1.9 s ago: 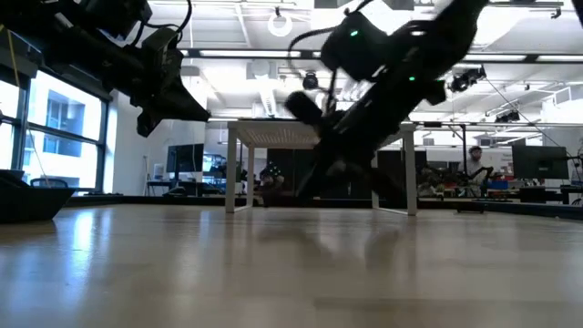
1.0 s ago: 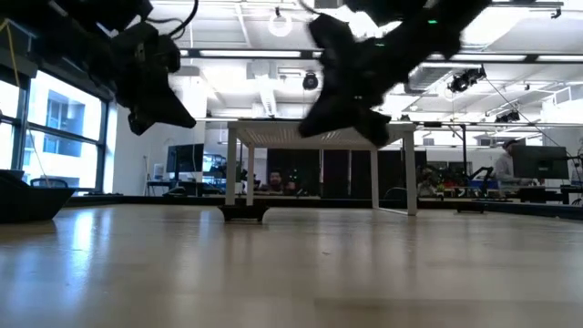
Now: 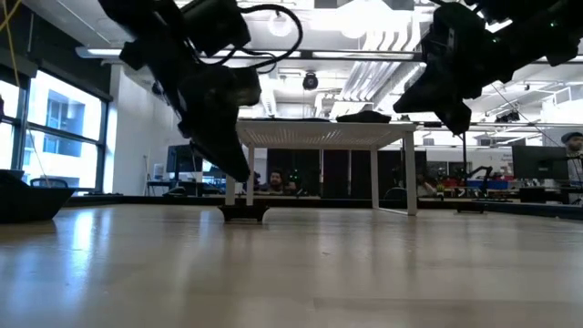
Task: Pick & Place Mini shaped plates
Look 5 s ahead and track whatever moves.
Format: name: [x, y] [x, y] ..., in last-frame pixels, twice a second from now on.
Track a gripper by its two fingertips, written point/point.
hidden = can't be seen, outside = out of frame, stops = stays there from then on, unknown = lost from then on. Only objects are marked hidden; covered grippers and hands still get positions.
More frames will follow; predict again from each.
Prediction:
small black footed dish: [244, 213] [244, 213] [244, 213] [247, 213] [249, 213] [249, 213] [249, 213] [249, 213] [249, 213] [250, 191] [255, 155]
robot's left gripper: [245, 179]/[246, 175] [240, 196]/[242, 195] [238, 209]/[240, 210] [238, 216]/[240, 218] [260, 194]/[260, 194] [244, 187]/[244, 187] [241, 200]/[245, 202] [246, 212]/[250, 214] [248, 212]/[249, 213] [253, 187]/[253, 187] [260, 68]/[260, 68]

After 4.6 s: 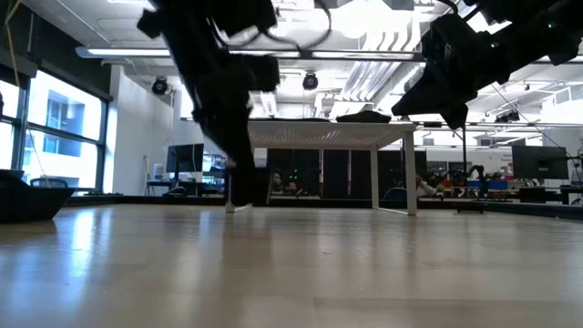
small black footed dish: [251, 186] [256, 148] [262, 110] [267, 83] [267, 100] [267, 117] stops
robot's left gripper: [251, 173]/[251, 173] [266, 42]/[266, 42] [263, 29]/[263, 29] [272, 80]/[272, 80] [269, 103]/[269, 103] [267, 114]/[268, 115] [265, 106]/[270, 108] [269, 90]/[269, 90] [240, 78]/[240, 78] [184, 104]/[184, 104] [110, 158]/[104, 150]
robot's right gripper: [392, 112]/[392, 112] [392, 112]/[392, 112] [391, 111]/[392, 111] [391, 112]/[391, 112] [390, 114]/[390, 114] [390, 113]/[390, 114] [390, 113]/[390, 114] [390, 113]/[390, 113] [408, 95]/[408, 95] [464, 95]/[464, 95] [454, 103]/[454, 103]

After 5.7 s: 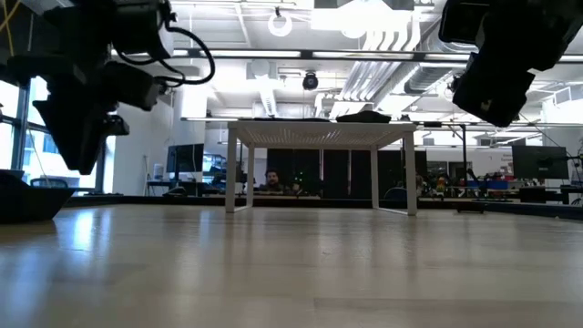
black angular bowl: [32, 204] [32, 204] [102, 178] [258, 157] [345, 190] [374, 206] [380, 210] [380, 210] [376, 210] [362, 202] [354, 129]
robot's left gripper: [87, 172]/[78, 168] [68, 199]/[60, 198] [94, 173]/[93, 173] [256, 151]/[256, 151] [323, 189]/[323, 189] [337, 170]/[347, 163] [309, 96]/[309, 96] [247, 80]/[247, 80] [232, 85]/[232, 85] stops
robot's right gripper: [460, 102]/[460, 102] [460, 102]/[460, 102] [462, 83]/[462, 84] [489, 25]/[489, 25] [507, 47]/[507, 47] [496, 54]/[495, 55] [449, 111]/[450, 117] [386, 155]/[387, 163] [372, 200]/[370, 200] [370, 198]/[370, 198] [363, 101]/[363, 101]

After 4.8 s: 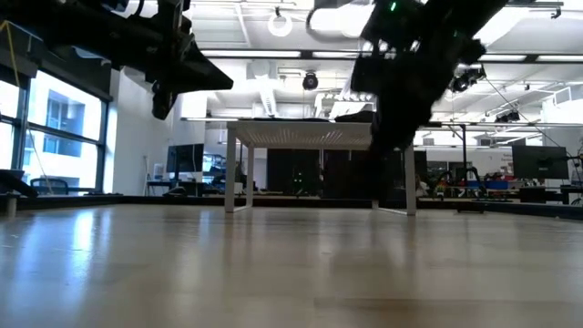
black angular bowl: [360, 180] [346, 52] [352, 94] [354, 117] [354, 121] [354, 121] [354, 121] [354, 121] [354, 121] [354, 121] hidden
black shallow rounded dish: hidden hidden hidden hidden hidden hidden hidden hidden hidden [579, 221] [392, 138]
robot's left gripper: [233, 84]/[233, 84] [233, 85]/[233, 85] [232, 86]/[232, 86] [231, 89]/[231, 89] [231, 90]/[231, 90] [230, 91]/[230, 91] [228, 87]/[228, 87] [228, 88]/[228, 88] [226, 92]/[226, 92] [226, 92]/[226, 92] [224, 97]/[224, 97]
robot's right gripper: [367, 164]/[367, 164] [366, 53]/[366, 54] [371, 95]/[372, 95] [370, 102]/[373, 105] [374, 65]/[374, 66] [341, 15]/[341, 15] [509, 13]/[508, 19] outside outside outside [439, 145]/[440, 145]

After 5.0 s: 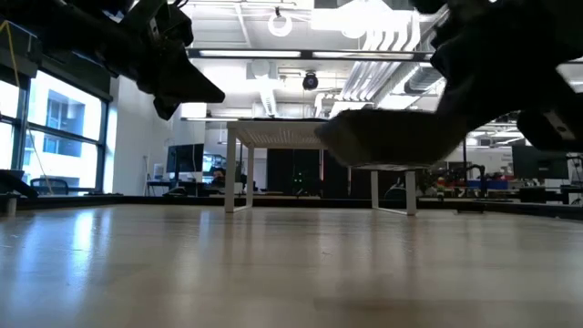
black shallow rounded dish: [392, 138] [361, 173] [331, 207] [325, 214] [325, 214] [320, 166] [314, 106] [309, 69] [307, 105] [306, 121] [306, 121]
robot's left gripper: [224, 97]/[224, 97] [223, 97]/[223, 97] [223, 101]/[223, 101] [224, 102]/[224, 102] [224, 102]/[224, 102] [223, 103]/[223, 103] [220, 110]/[220, 110] stops
robot's right gripper: [439, 145]/[440, 145] [368, 191]/[368, 191] [360, 160]/[371, 171] [344, 178]/[348, 183] [343, 209]/[346, 212] [342, 200]/[342, 200] [346, 80]/[346, 81] [325, 67]/[325, 68] [320, 109]/[320, 109] [321, 110]/[325, 113] [378, 88]/[379, 88]

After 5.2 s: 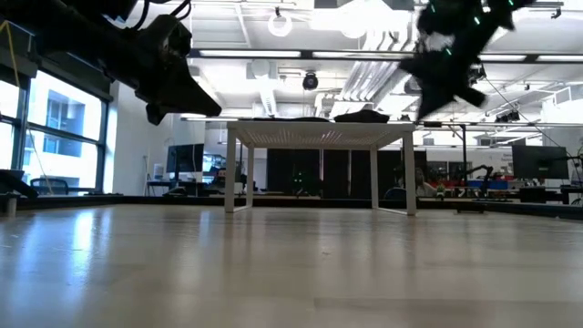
small flat black plate: [470, 210] [470, 210] [471, 210] [472, 210] [469, 192] [448, 146] [389, 57] [293, 73] [268, 106] [263, 116] [263, 119]
robot's left gripper: [220, 111]/[220, 111] [221, 111]/[221, 111] [221, 111]/[221, 111] [220, 113]/[220, 113] [220, 113]/[220, 113] [222, 109]/[222, 109] [223, 83]/[223, 83] stops
robot's right gripper: [413, 120]/[413, 120] [446, 172]/[450, 173] [472, 188]/[486, 188] [484, 210]/[496, 211] [483, 202]/[484, 202] [460, 151]/[460, 151] [397, 60]/[397, 61] [306, 74]/[306, 74] [276, 109]/[277, 110] [276, 112]/[277, 112] [272, 100]/[279, 106]

